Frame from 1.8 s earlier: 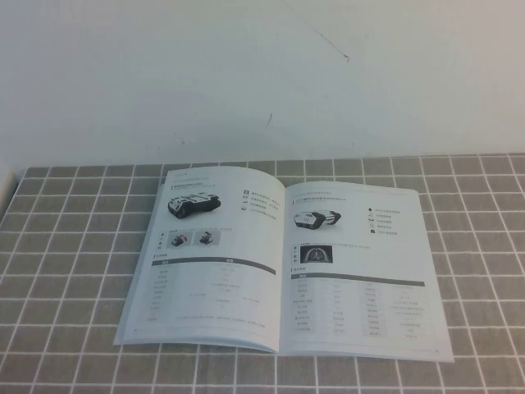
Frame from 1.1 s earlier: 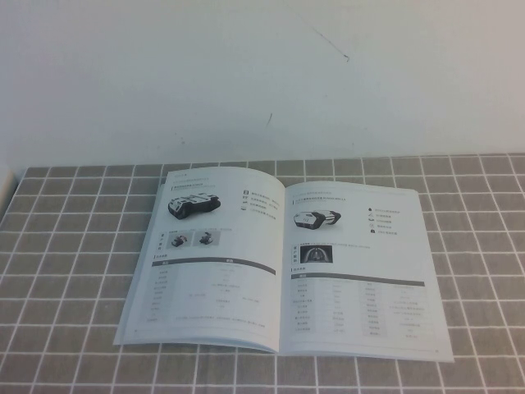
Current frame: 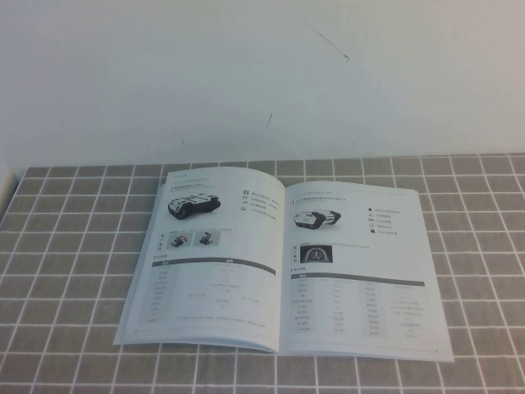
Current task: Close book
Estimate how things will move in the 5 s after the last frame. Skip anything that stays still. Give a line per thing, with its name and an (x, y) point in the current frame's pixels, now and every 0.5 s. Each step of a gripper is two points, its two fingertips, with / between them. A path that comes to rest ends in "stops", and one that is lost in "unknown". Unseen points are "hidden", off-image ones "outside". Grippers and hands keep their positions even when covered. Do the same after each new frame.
robot catalog book: (284, 266) (284, 266) (284, 266) (284, 266) (284, 266) (284, 266) (284, 266) (284, 266) (284, 266) (286, 264) (315, 259)
left gripper: outside outside outside outside outside (51, 209)/(47, 228) (106, 230)/(96, 253) (139, 231)/(132, 260) (144, 232)/(133, 259) (163, 241)/(146, 260) (220, 237)/(205, 254)
right gripper: outside outside outside outside outside outside (415, 309)/(423, 322) (400, 298)/(407, 310) (388, 299)/(395, 311) stops

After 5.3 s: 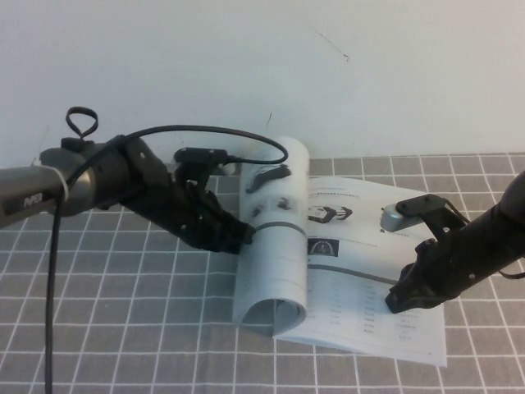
robot catalog book: (335, 256) (359, 249) (361, 253) (365, 267) stops
left gripper: (254, 233)/(241, 250) (335, 176)/(324, 194) (329, 137)/(318, 157) (294, 111)/(280, 128) (206, 172)/(178, 226) (88, 258)/(106, 350) outside outside outside outside outside
right gripper: (386, 300)/(394, 312) (386, 301)/(394, 312) (415, 256)/(427, 276) (467, 172)/(489, 206) outside outside outside outside outside outside outside

